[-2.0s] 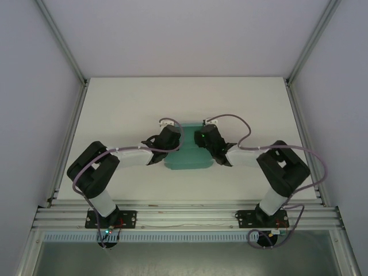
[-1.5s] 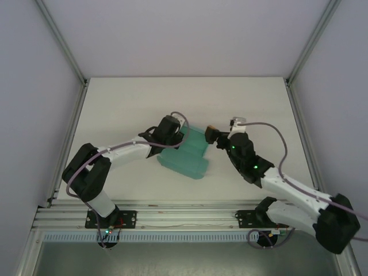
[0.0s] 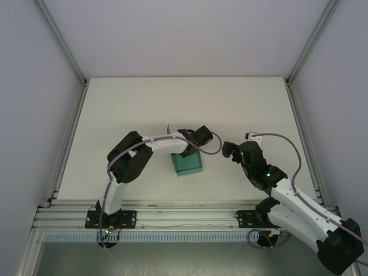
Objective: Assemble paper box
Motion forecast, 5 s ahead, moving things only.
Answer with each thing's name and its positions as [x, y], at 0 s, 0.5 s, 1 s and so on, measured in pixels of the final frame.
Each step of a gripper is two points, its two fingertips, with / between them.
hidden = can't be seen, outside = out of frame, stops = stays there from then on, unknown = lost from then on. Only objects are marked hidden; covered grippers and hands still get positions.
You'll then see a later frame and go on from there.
teal paper box: [185, 155] [183, 152] [182, 149] [184, 144] [185, 139] [189, 139] [192, 141] [192, 141] [192, 141] [190, 140] [189, 139]
robot's left gripper: [181, 137]/[184, 145] [186, 120]/[197, 139] [152, 106]/[173, 114] [116, 138]/[137, 134] [115, 138]/[136, 133] [118, 137]/[138, 132] [145, 129]/[162, 133] [173, 119]/[181, 129] [177, 127]/[180, 132] [173, 126]/[177, 132] [172, 128]/[173, 129]
robot's right gripper: [225, 145]/[245, 145] [223, 148]/[243, 146] [199, 142]/[213, 130] [179, 145]/[185, 134] [190, 144]/[193, 142] [201, 155]/[206, 154] [201, 140]/[218, 135] [203, 125]/[213, 115] [203, 128]/[209, 121] [204, 130]/[208, 125] [203, 129]/[204, 127]

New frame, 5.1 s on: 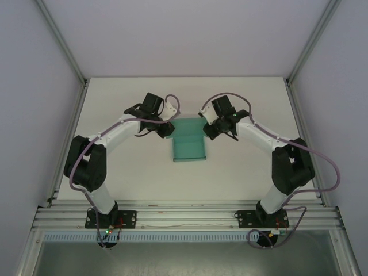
teal paper box: [189, 139] [190, 138] [191, 136] [193, 135] [191, 140] [189, 145] [187, 149] [188, 150] [193, 150] [192, 152] [190, 153]
robot's left gripper: [172, 128]/[173, 129] [175, 121]/[176, 121] [179, 120]/[180, 120] [181, 126]/[182, 126] [178, 133]/[192, 134] [159, 129]/[179, 127] [165, 137]/[178, 133] [170, 145]/[179, 142] [176, 145]/[181, 143] [176, 144]/[178, 143] [176, 144]/[177, 143]
robot's right gripper: [203, 129]/[204, 128] [201, 126]/[202, 125] [201, 124]/[202, 123] [203, 131]/[204, 131] [203, 137]/[204, 137] [200, 139]/[200, 139] [199, 142]/[199, 142] [199, 151]/[205, 149] [206, 162]/[223, 158] [203, 151]/[220, 151] [192, 151]/[203, 152]

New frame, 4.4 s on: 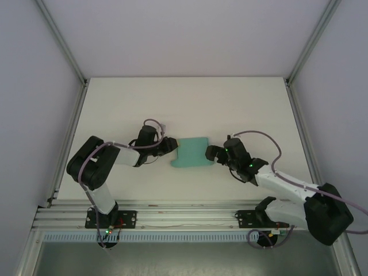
teal paper box: [193, 152] [191, 153] [189, 150] [201, 136] [206, 143] [206, 145] [205, 146] [201, 152] [196, 159] stops
robot's left gripper: [177, 144]/[179, 143] [176, 144]/[177, 143] [173, 143]/[177, 141] [174, 117]/[188, 127] [191, 136]/[196, 159] [190, 138]/[193, 157] [191, 142]/[192, 151] [185, 149]/[186, 158] [183, 158]/[184, 166] stops
robot's right gripper: [206, 152]/[224, 152] [194, 151]/[207, 152] [193, 145]/[198, 146] [203, 131]/[208, 134] [213, 135]/[218, 141] [211, 138]/[215, 145] [210, 135]/[216, 146] [223, 124]/[239, 124] [208, 147]/[216, 138] [209, 150]/[213, 142] [209, 150]/[209, 150]

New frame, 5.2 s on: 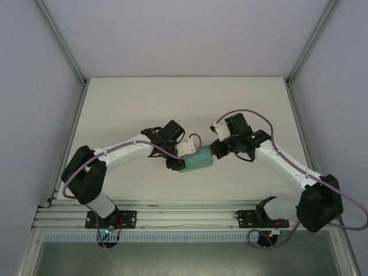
teal paper box: [195, 159] [195, 158] [196, 157] [195, 156] [193, 156] stops
robot's left gripper: [183, 158]/[184, 166] [183, 156]/[185, 164] [184, 156]/[186, 163] [184, 154]/[186, 163] [177, 141]/[187, 159] [169, 144]/[178, 150] [170, 148]/[173, 150] [172, 149]/[172, 149] [174, 153]/[174, 153] stops

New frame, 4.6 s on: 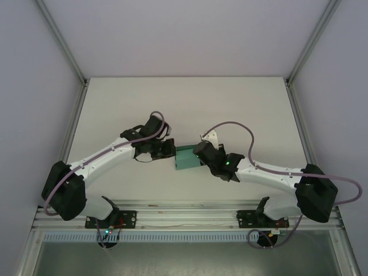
teal paper box: [191, 156] [191, 157] [191, 158] [193, 157] [195, 156] [196, 154] [196, 153] [196, 153] [198, 151] stops
robot's left gripper: [176, 153]/[176, 153] [176, 152]/[176, 152] [175, 154]/[175, 154] [176, 159]/[176, 159] [179, 157]/[179, 157] [181, 155]/[181, 155] [174, 157]/[183, 160] [173, 148]/[184, 149] [181, 151]/[181, 151] [180, 146]/[183, 146] [170, 134]/[187, 135]
robot's right gripper: [204, 148]/[204, 148] [204, 149]/[204, 149] [204, 149]/[204, 149] [204, 152]/[207, 151] [203, 149]/[216, 144] [207, 142]/[216, 141] [208, 148]/[215, 148] [208, 148]/[215, 148] [210, 146]/[213, 146] [212, 147]/[215, 147] [208, 140]/[226, 135]

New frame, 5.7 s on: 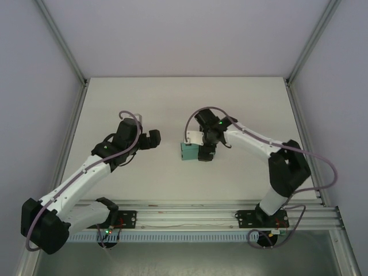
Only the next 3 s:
teal paper box: [198, 150] [198, 146] [198, 143] stops
robot's left gripper: [136, 135]/[156, 134] [133, 138]/[154, 137] [132, 139]/[153, 138] [127, 136]/[148, 134] [96, 135]/[117, 128] [104, 133]/[124, 129] [105, 128]/[125, 125]
robot's right gripper: [199, 155]/[196, 136] [198, 148]/[196, 138] [200, 154]/[197, 135] [197, 150]/[201, 129] [243, 133]/[264, 131] [248, 130]/[268, 131] [250, 125]/[270, 128]

